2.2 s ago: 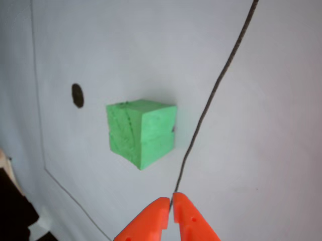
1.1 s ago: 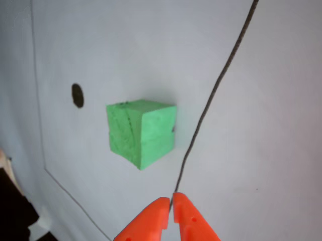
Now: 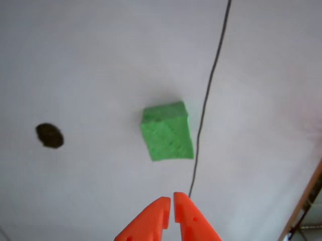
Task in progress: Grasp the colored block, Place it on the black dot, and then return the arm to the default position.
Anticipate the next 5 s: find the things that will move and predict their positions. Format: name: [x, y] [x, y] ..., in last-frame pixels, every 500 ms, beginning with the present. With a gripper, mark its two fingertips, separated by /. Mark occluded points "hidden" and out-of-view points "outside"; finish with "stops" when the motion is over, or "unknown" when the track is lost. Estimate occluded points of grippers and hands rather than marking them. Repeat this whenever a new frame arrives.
green block: [167, 132] [172, 139] [148, 147] [119, 160] [102, 177] [95, 188] [106, 193] [127, 192] [147, 191] [151, 191] [151, 191]
orange gripper: [169, 198]/[176, 193] [169, 198]/[176, 193] [84, 209]/[176, 193] [0, 222]/[176, 193] [0, 223]/[176, 193] [0, 223]/[176, 194] [25, 216]/[176, 194] [67, 207]/[176, 194] [109, 198]/[177, 195] [118, 196]/[177, 195] [118, 196]/[177, 195]

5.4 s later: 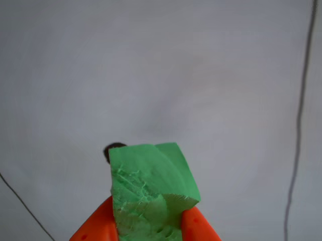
green block: [151, 191] [151, 191] [151, 191] [151, 191] [151, 191] [151, 191] [140, 191] [128, 174] [123, 89] [112, 60] [88, 61]
orange gripper: [118, 196]/[177, 195] [118, 196]/[177, 195] [118, 196]/[177, 195] [118, 196]/[177, 195] [118, 196]/[177, 195] [118, 196]/[177, 195] [101, 194]/[177, 193] [0, 216]/[175, 192] [0, 214]/[176, 193] [75, 199]/[176, 193] [155, 195]/[176, 193]

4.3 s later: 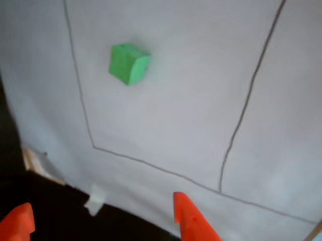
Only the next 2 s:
green block: [129, 64] [87, 54] [91, 71] [65, 110] [72, 126]
orange gripper: [28, 204]/[176, 193] [146, 193]/[176, 192] [168, 198]/[175, 193] stops

